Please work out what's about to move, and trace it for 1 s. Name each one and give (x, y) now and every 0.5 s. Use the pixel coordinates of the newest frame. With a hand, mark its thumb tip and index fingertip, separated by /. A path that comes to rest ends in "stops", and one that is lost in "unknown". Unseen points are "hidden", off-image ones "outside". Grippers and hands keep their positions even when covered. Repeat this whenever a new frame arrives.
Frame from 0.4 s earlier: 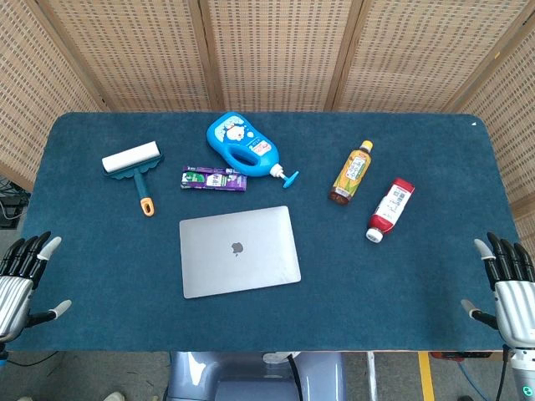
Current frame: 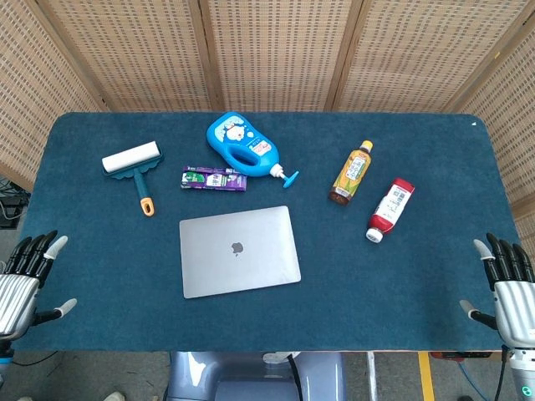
left robot hand: (76, 300)/(66, 237) (133, 262)/(152, 226) (203, 277)/(225, 241)
right robot hand: (461, 301)/(475, 241) (466, 297)/(480, 236) (470, 294)/(484, 234)

